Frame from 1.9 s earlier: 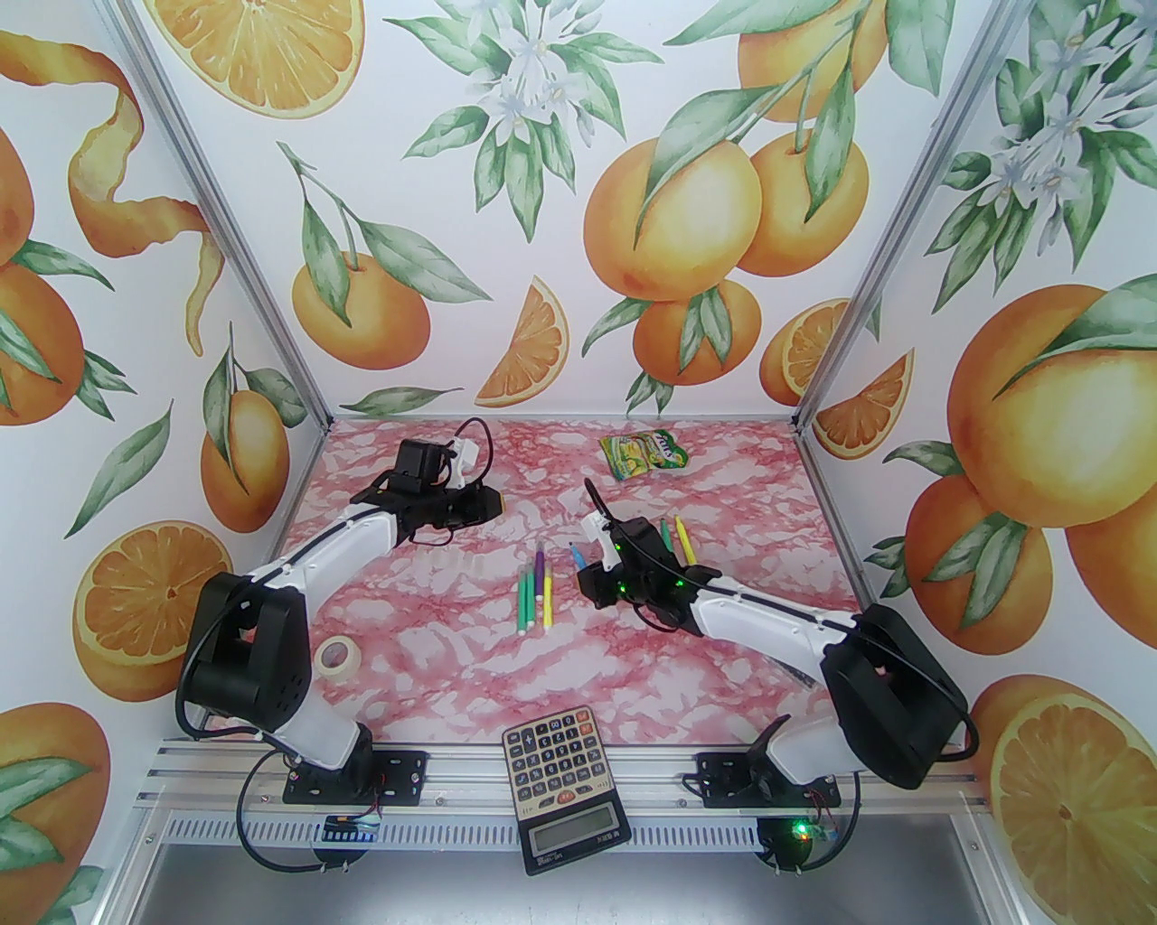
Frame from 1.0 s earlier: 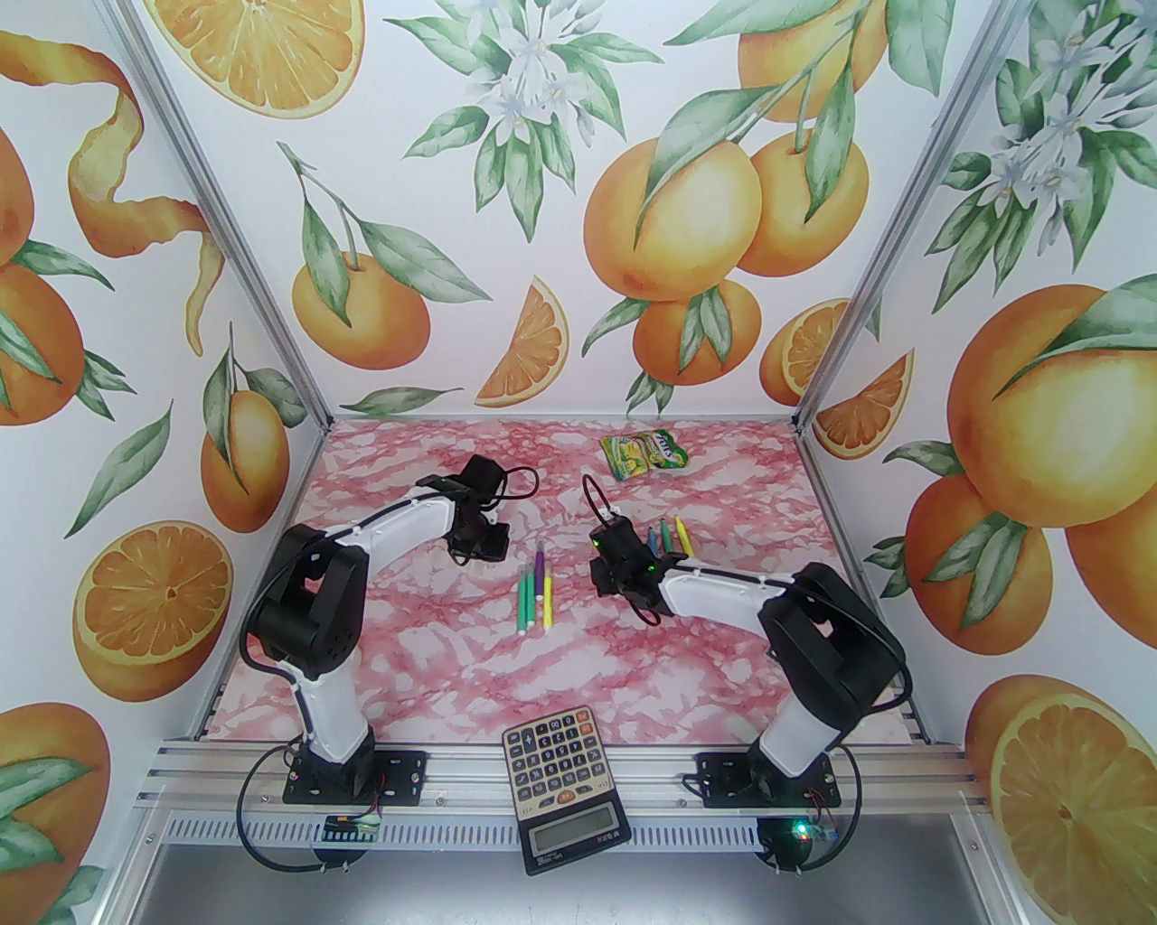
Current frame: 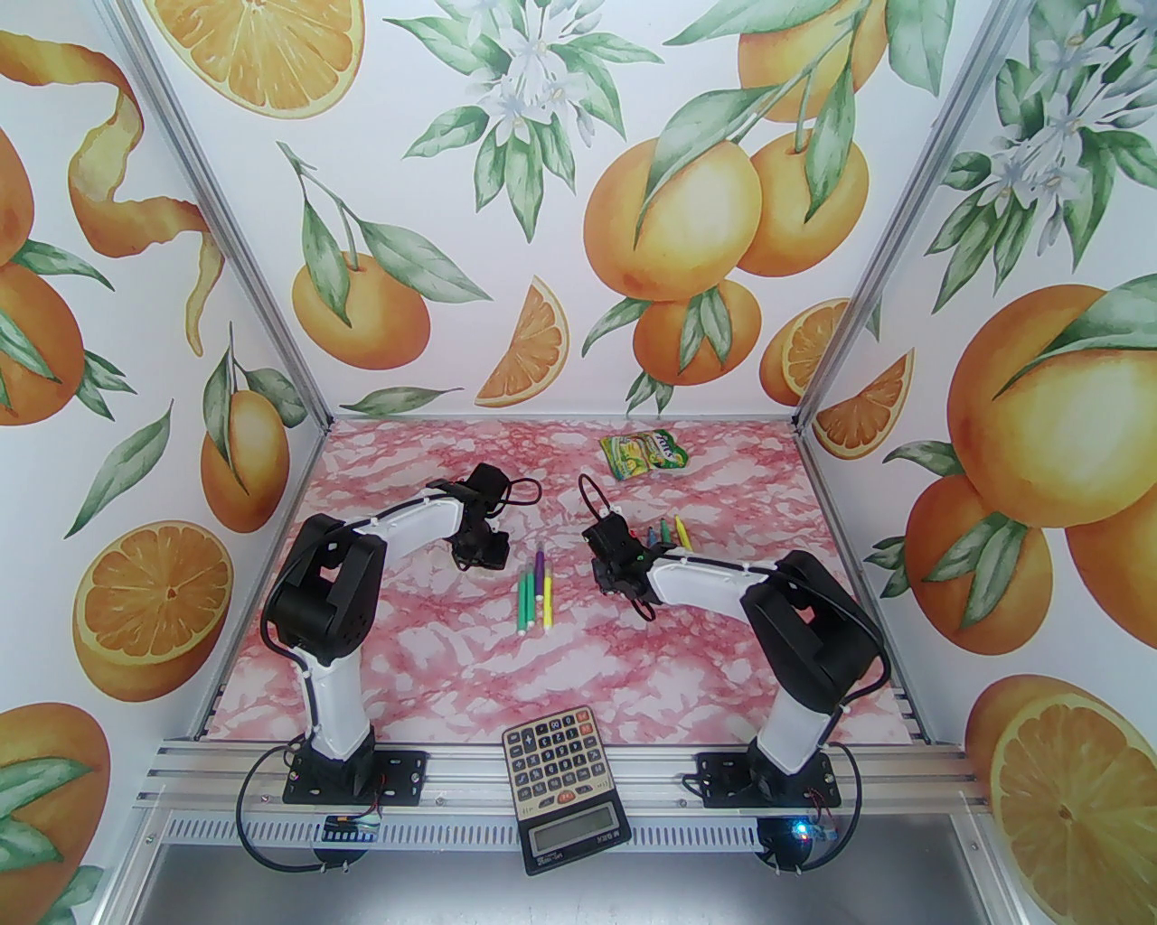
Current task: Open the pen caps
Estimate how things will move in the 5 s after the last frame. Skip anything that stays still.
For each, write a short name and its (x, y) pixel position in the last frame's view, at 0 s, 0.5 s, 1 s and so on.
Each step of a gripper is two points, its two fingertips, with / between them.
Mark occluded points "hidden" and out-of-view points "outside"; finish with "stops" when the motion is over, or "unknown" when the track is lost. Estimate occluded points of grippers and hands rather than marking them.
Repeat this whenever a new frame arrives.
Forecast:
yellow pen: (548, 600) (548, 600) (548, 600) (548, 600) (551, 599) (554, 598) (558, 596) (560, 595) (566, 594) (574, 578) (562, 566)
clear pen cap: (548, 573) (548, 573) (548, 573) (548, 573) hidden hidden hidden hidden hidden (564, 547) (551, 536)
left gripper: (508, 564)/(501, 555) (513, 553)/(508, 541) (517, 542)/(515, 528) (488, 539)/(488, 523) (481, 540)/(481, 524) (479, 542)/(479, 525) (478, 544)/(478, 527) (480, 544)/(480, 528) (485, 542)/(485, 526) (523, 542)/(523, 524) (544, 535)/(544, 518)
right gripper: (597, 584)/(607, 578) (590, 581)/(602, 575) (584, 578)/(597, 573) (551, 598)/(563, 591) (546, 601)/(558, 594) (547, 599)/(560, 593) (549, 598)/(562, 593) (551, 596)/(562, 591) (557, 593)/(566, 588) (568, 580)/(575, 574) (559, 569)/(567, 565)

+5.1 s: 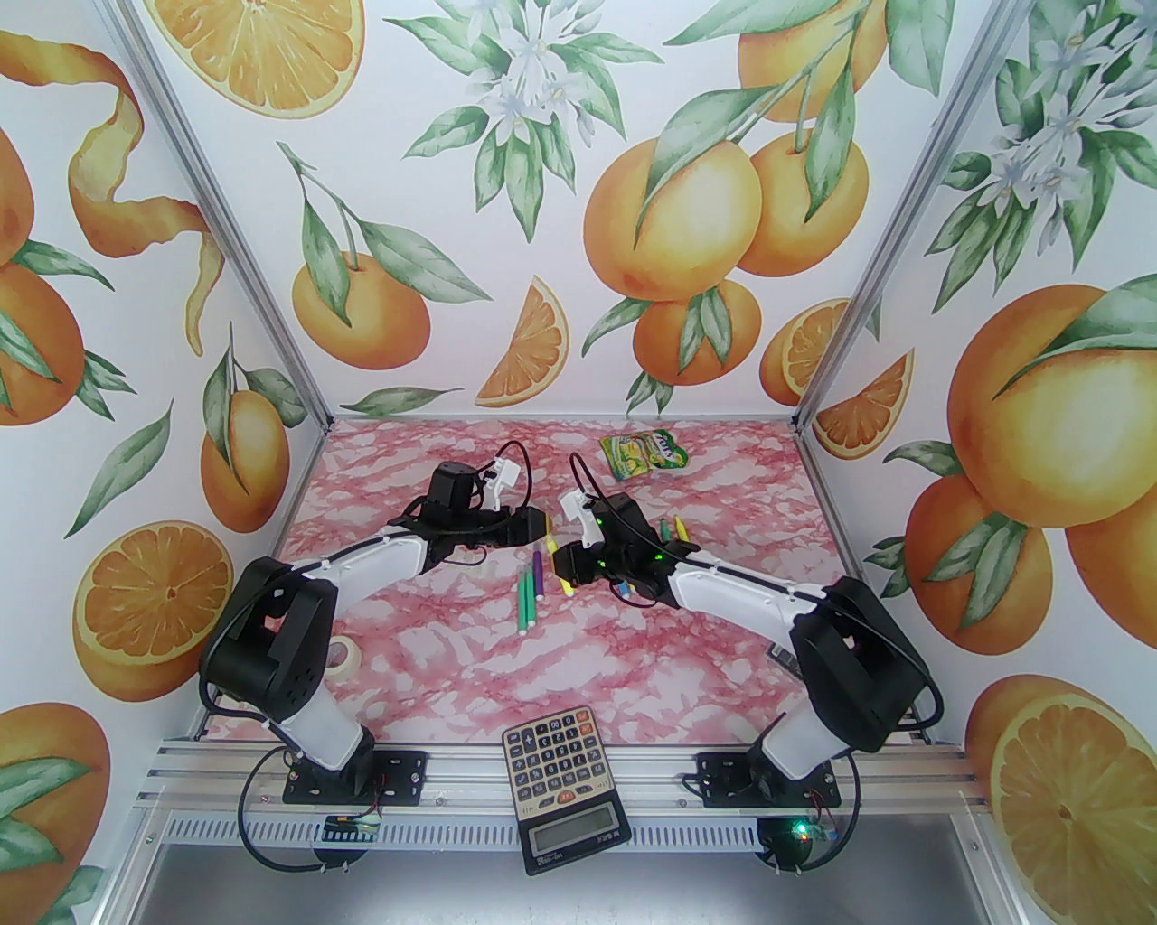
yellow pen: (559, 564) (559, 562) (559, 561) (559, 560) (559, 558) (559, 556) (570, 574) (584, 573) hidden hidden hidden
clear pen cap: (548, 533) (548, 531) (549, 529) (546, 525) (544, 522) (540, 519) (512, 498) (489, 493) hidden hidden hidden
left gripper: (548, 533)/(548, 517) (551, 530)/(551, 516) (551, 527)/(551, 520) (549, 525)/(549, 518) (547, 523)/(547, 516) (543, 522)/(543, 515) (517, 502)/(516, 495) (493, 497)/(491, 490) (449, 520)/(448, 513) (414, 543)/(412, 535) (415, 556)/(411, 548)
right gripper: (557, 567)/(564, 564) (557, 567)/(564, 564) (557, 567)/(564, 563) (557, 567)/(564, 562) (557, 566)/(564, 561) (557, 565)/(564, 560) (568, 583)/(575, 577) (582, 584)/(589, 578) stops

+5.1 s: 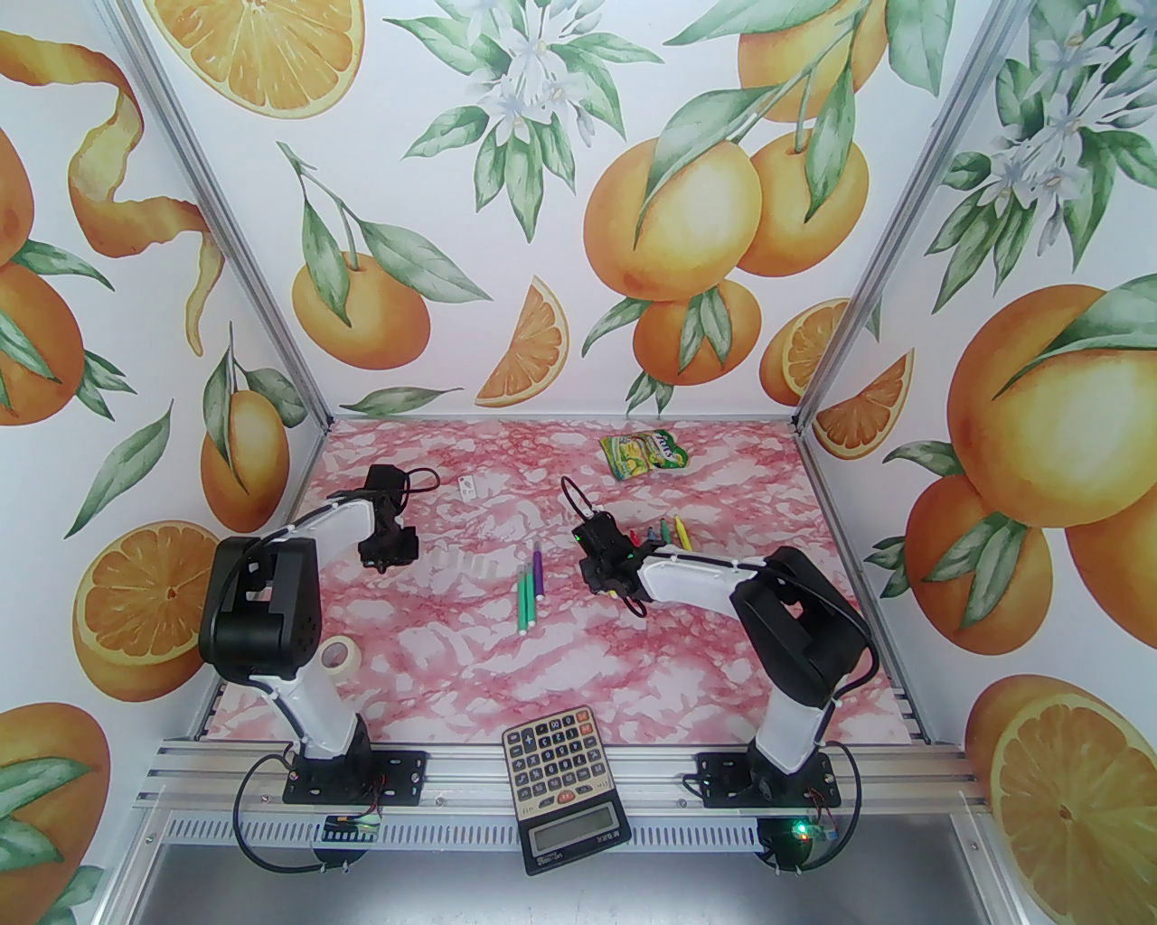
left gripper: (416, 558)/(412, 551) (419, 553)/(412, 542) (424, 551)/(418, 539) (428, 550)/(424, 535) (454, 544)/(451, 529) (480, 538)/(478, 523) (483, 535)/(482, 520) (487, 532)/(486, 517) (497, 527)/(495, 511) (513, 521)/(511, 504) (528, 519)/(526, 504)
right gripper: (588, 584)/(595, 580) (575, 580)/(588, 575) (554, 577)/(568, 572) (534, 575)/(548, 570) (530, 577)/(544, 572) (531, 580)/(544, 575) (535, 580)/(545, 576) (539, 580)/(546, 576) (541, 576)/(549, 572) (542, 571)/(549, 566) (537, 568)/(545, 563)

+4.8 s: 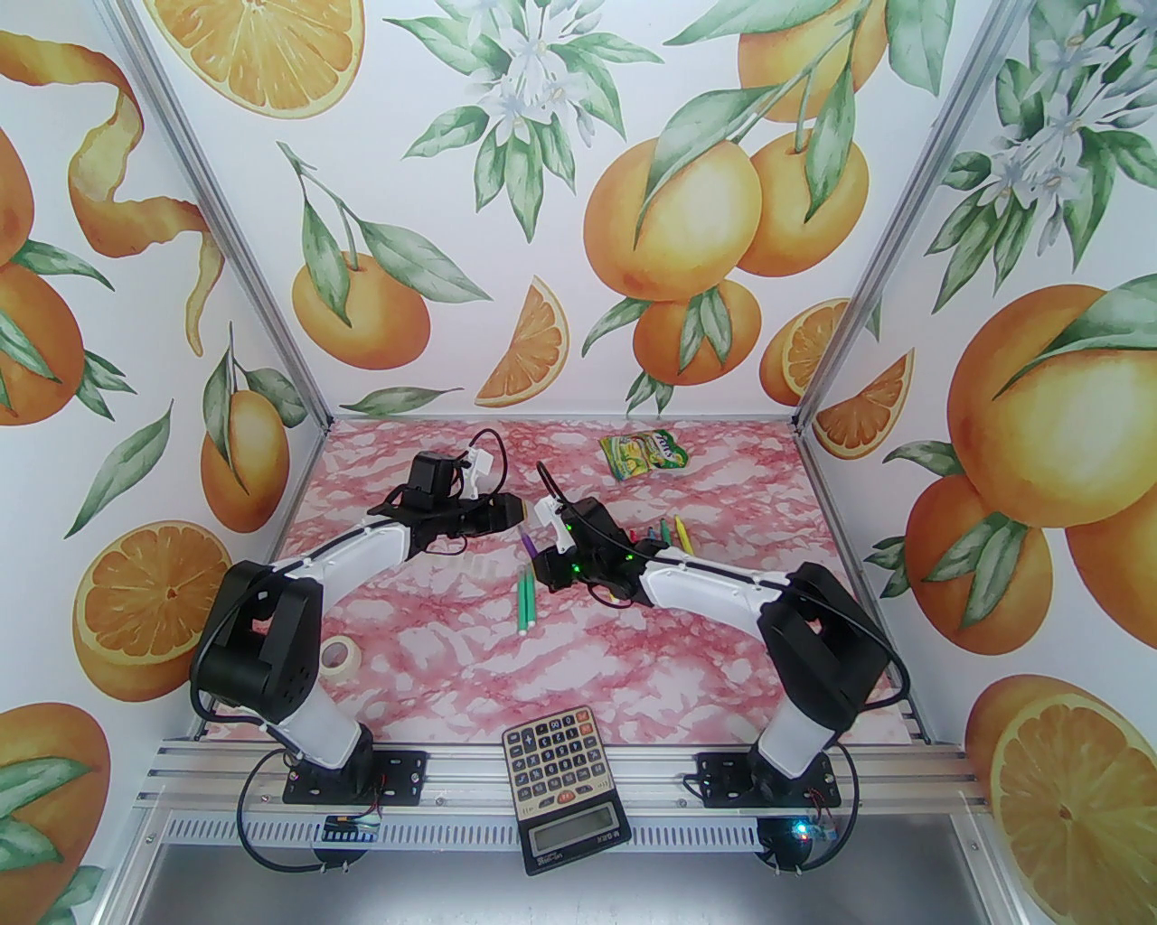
purple pen: (535, 553) (532, 551) (533, 551) (535, 551) (540, 554) (557, 569) hidden hidden hidden hidden hidden
left gripper: (526, 518)/(524, 502) (532, 520)/(530, 506) (532, 519)/(531, 507) (533, 518)/(532, 508) (528, 514)/(528, 507) (502, 502)/(501, 495) (443, 520)/(441, 512) (405, 545)/(402, 538) (403, 554)/(399, 548) (405, 559)/(400, 551) (407, 564)/(401, 555)
right gripper: (539, 569)/(546, 564) (535, 567)/(542, 562) (536, 567)/(543, 562) (536, 566)/(544, 562) (540, 568)/(548, 565) (557, 583)/(565, 578) (567, 586)/(575, 581) (572, 586)/(579, 582) stops

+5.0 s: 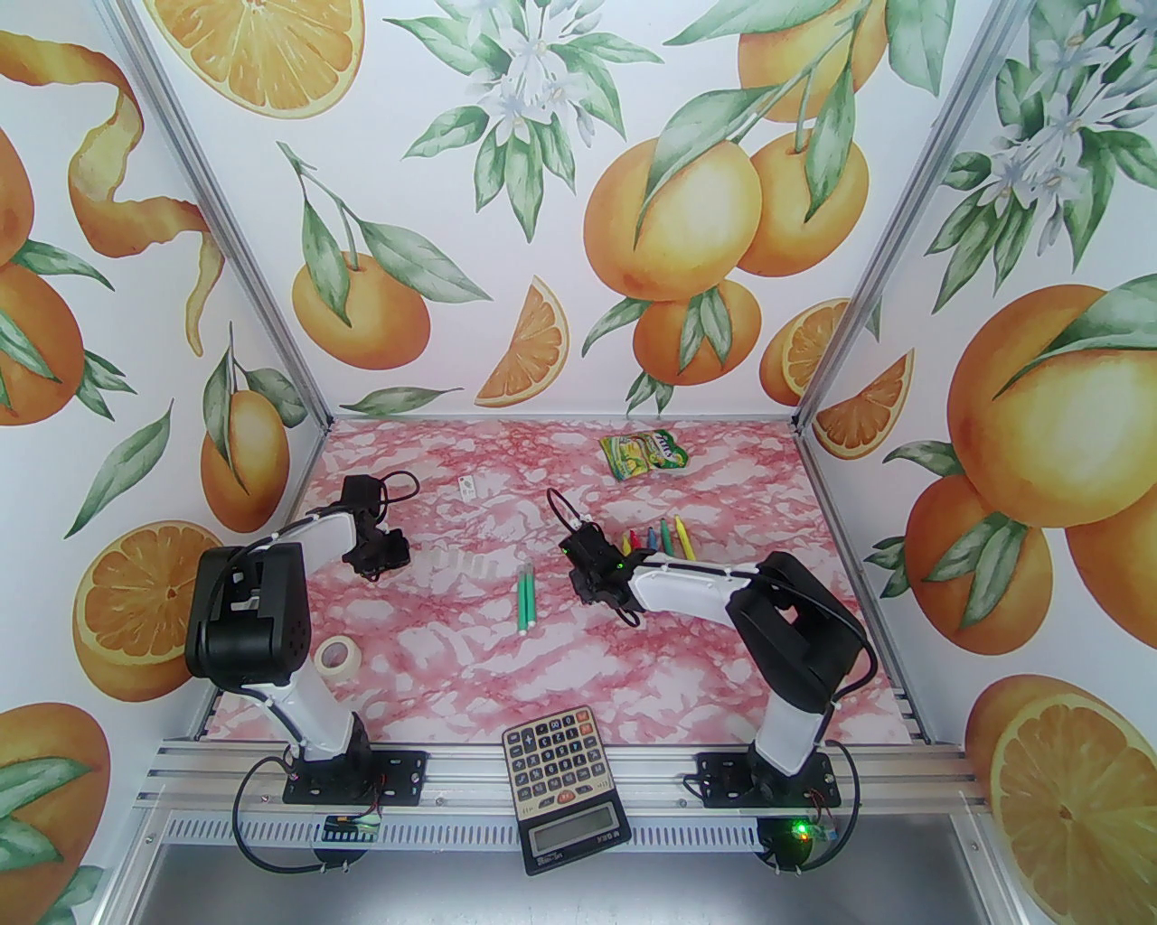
green pen: (530, 596) (530, 596) (530, 596) (534, 596) (537, 595) (542, 593) (551, 588) (556, 581) (551, 571) (545, 560) (544, 558)
left gripper: (407, 564)/(401, 555) (410, 560)/(403, 547) (414, 538)/(410, 524) (435, 537)/(432, 522) (455, 536)/(453, 520) (474, 535)/(472, 518) (486, 534)/(484, 518) (503, 531)/(501, 515) (522, 529)/(520, 514) (540, 528)/(539, 513) (543, 526)/(541, 513)
right gripper: (573, 591)/(584, 585) (566, 584)/(578, 578) (530, 593)/(542, 585) (530, 594)/(543, 587) (531, 595)/(544, 589) (533, 595)/(545, 590) (543, 590)/(551, 585) (551, 586)/(558, 580) (548, 579)/(555, 574) stops

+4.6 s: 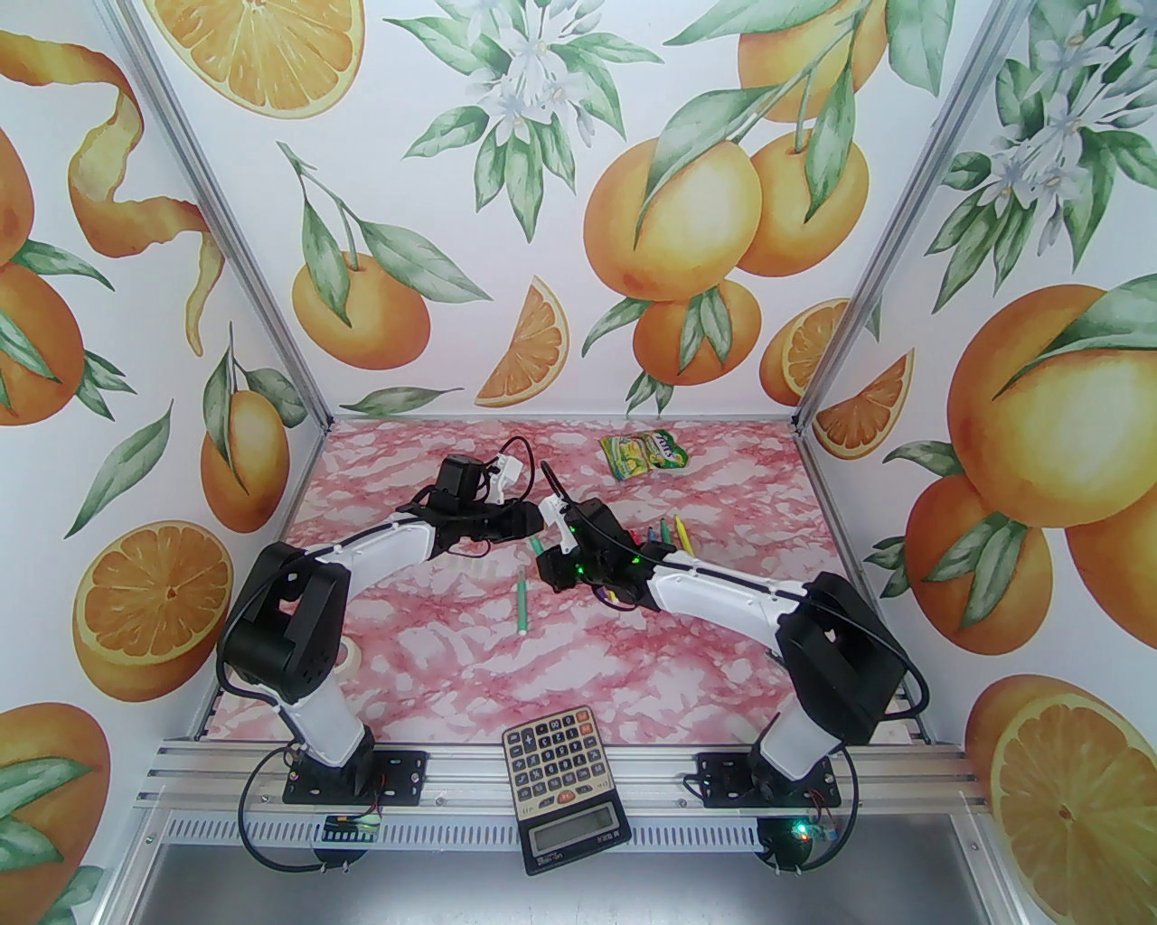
green pen: (544, 558) (544, 558) (543, 558) (542, 558) (560, 582) (568, 571) (577, 580) hidden hidden hidden hidden
left gripper: (544, 528)/(542, 513) (542, 525)/(541, 513) (541, 523)/(539, 513) (539, 520)/(537, 513) (501, 500)/(499, 493) (477, 528)/(475, 520) (475, 538)/(474, 531) (479, 542)/(478, 535) (485, 546)/(483, 538) (494, 542)/(492, 535) (508, 560)/(506, 553)
right gripper: (544, 571)/(551, 565) (544, 571)/(551, 565) (544, 571)/(551, 565) (544, 571)/(551, 565) (560, 593)/(568, 587) (564, 582)/(571, 576) (560, 585)/(573, 580) (539, 590)/(552, 584) (519, 594)/(532, 587) (515, 600)/(530, 594) (533, 600)/(542, 594)

